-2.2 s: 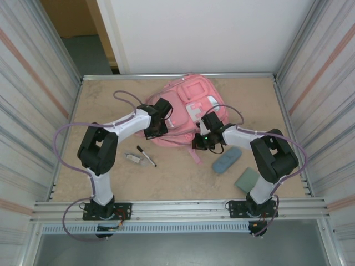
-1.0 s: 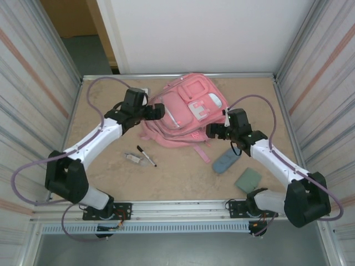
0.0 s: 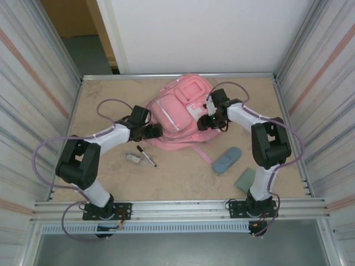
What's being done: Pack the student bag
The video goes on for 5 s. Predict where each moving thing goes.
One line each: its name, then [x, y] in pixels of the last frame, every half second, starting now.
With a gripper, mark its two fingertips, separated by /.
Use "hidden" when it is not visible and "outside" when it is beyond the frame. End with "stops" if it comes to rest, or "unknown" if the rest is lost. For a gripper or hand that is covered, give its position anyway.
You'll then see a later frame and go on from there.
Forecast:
pink backpack: [183, 114] [180, 116] [180, 116] [182, 116] [184, 117] [188, 116] [193, 115] stops
robot's left gripper: [145, 134]/[160, 131] [140, 138]/[154, 132] [139, 142]/[151, 137] [142, 143]/[152, 139] [148, 146]/[159, 142] [163, 152]/[173, 149] [174, 150]/[184, 146] [174, 149]/[180, 147] [177, 148]/[182, 147] [166, 142]/[174, 139] [178, 139]/[187, 140]
robot's right gripper: [200, 128]/[211, 127] [198, 133]/[206, 130] [198, 135]/[203, 133] [199, 134]/[201, 134] [203, 133]/[203, 133] [205, 143]/[205, 143] [197, 141]/[197, 141] [196, 143]/[196, 143] [184, 148]/[184, 148] [181, 149]/[184, 149] [197, 130]/[206, 132]

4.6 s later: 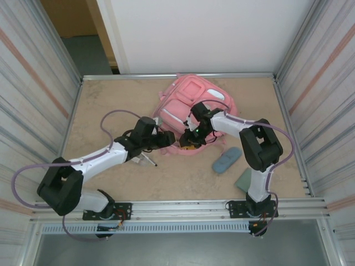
robot's left gripper: [168, 140]/[176, 138] [177, 141]/[187, 142] [185, 147]/[195, 147] [187, 143]/[194, 143] [181, 147]/[188, 147] [178, 143]/[179, 143] [178, 135]/[179, 135] [183, 135]/[184, 135] [186, 131]/[187, 132] [191, 131]/[191, 131] [180, 127]/[181, 128]
robot's right gripper: [181, 148]/[185, 149] [203, 127]/[212, 129] [208, 128]/[218, 130] [214, 124]/[223, 126] [214, 124]/[223, 125] [215, 125]/[224, 126] [209, 135]/[219, 136] [196, 130]/[203, 138] [193, 127]/[199, 135] [195, 127]/[197, 131] [197, 126]/[197, 126]

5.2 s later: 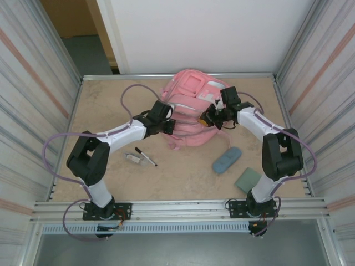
pink backpack: [196, 108] [195, 108] [195, 110] [195, 112] [195, 112] [194, 114] [193, 115] [190, 115] [187, 115] [180, 117] [177, 117]
robot's left gripper: [172, 124]/[172, 124] [177, 127]/[178, 127] [196, 135]/[196, 135] [201, 136]/[201, 136] [193, 136]/[193, 136] [172, 128]/[172, 128] [162, 120]/[163, 120] [148, 116]/[159, 115] [155, 110]/[169, 113] [156, 117]/[170, 121] [161, 116]/[172, 134]
robot's right gripper: [199, 121]/[199, 121] [210, 117]/[213, 120] [211, 122]/[216, 130] [201, 124]/[205, 134] [201, 129]/[201, 129] [203, 124]/[204, 125] [201, 122]/[201, 123] [194, 118]/[194, 119] [189, 115]/[190, 116] [177, 130]/[178, 131] [175, 121]/[177, 122]

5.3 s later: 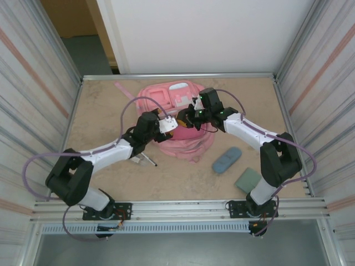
blue glasses case: [227, 160] [227, 160] [227, 160] [226, 159] [218, 144] [208, 136] [198, 132] [187, 127] [180, 125] [180, 125] [192, 116]
robot's left gripper: [162, 112]/[171, 128] [166, 110]/[173, 122] [169, 118]/[177, 134] [171, 123]/[181, 140] [165, 115]/[179, 124] [178, 120]/[187, 121] [188, 124]/[194, 126] [186, 123]/[189, 123] [173, 117]/[176, 116] [174, 121]/[178, 119] [166, 114]/[176, 115]
robot's right gripper: [176, 120]/[177, 121] [215, 132]/[230, 144] [220, 157]/[236, 169] [218, 158]/[228, 167] [209, 147]/[219, 153] [195, 138]/[206, 136] [184, 138]/[195, 132] [181, 138]/[191, 132] [178, 146]/[193, 133] [178, 139]/[186, 131] [193, 127]/[202, 121]

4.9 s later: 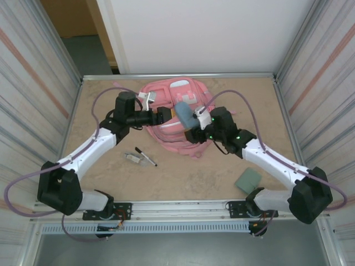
pink backpack: [178, 116] [178, 116] [175, 110] [175, 111] [172, 112] [164, 109] [174, 114] [173, 114] [172, 114] stops
blue glasses case: [186, 118] [216, 109] [216, 113] [206, 127] [188, 122] [182, 115] [183, 112] hidden hidden hidden hidden
robot's left gripper: [168, 116]/[175, 114] [178, 122]/[188, 136] [180, 124]/[180, 125] [178, 101]/[178, 101] [174, 96]/[174, 96] [176, 99]/[176, 99] [181, 100]/[181, 100] [180, 100]/[180, 100] [178, 99]/[179, 99] [178, 98]/[178, 98] [176, 96]/[176, 96]
robot's right gripper: [185, 132]/[194, 125] [210, 122]/[220, 120] [209, 127]/[219, 124] [200, 142]/[209, 140] [181, 129]/[189, 131] [174, 112]/[180, 119] [173, 113]/[180, 120] [171, 108]/[179, 117] [167, 114]/[172, 121] [162, 110]/[164, 114] [159, 105]/[162, 109]

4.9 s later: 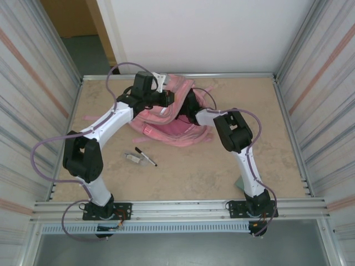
pink backpack: [171, 111] [171, 111] [170, 110] [171, 110] [172, 109] [166, 104] stops
green wallet: [248, 181] [248, 181] [248, 181] [248, 181] [248, 181] [248, 181] [248, 181] [232, 168] [214, 152] stops
robot's left gripper: [176, 96]/[176, 96] [175, 96]/[175, 96] [173, 95]/[173, 95] [172, 97]/[172, 97] [176, 102]/[176, 102] [177, 111]/[180, 114] [186, 114]/[196, 123] [187, 134]/[196, 141] [189, 146]/[198, 150] [205, 149]/[212, 149] [207, 149]/[212, 150]
robot's right gripper: [159, 105]/[161, 108] [169, 104]/[172, 108] [162, 98]/[164, 100] [180, 103]/[184, 109] [213, 102]/[221, 109] [251, 134]/[265, 149] [239, 162]/[250, 179] [220, 152]/[232, 166] [205, 135]/[215, 145] [218, 147]/[224, 153] [217, 148]/[222, 153]

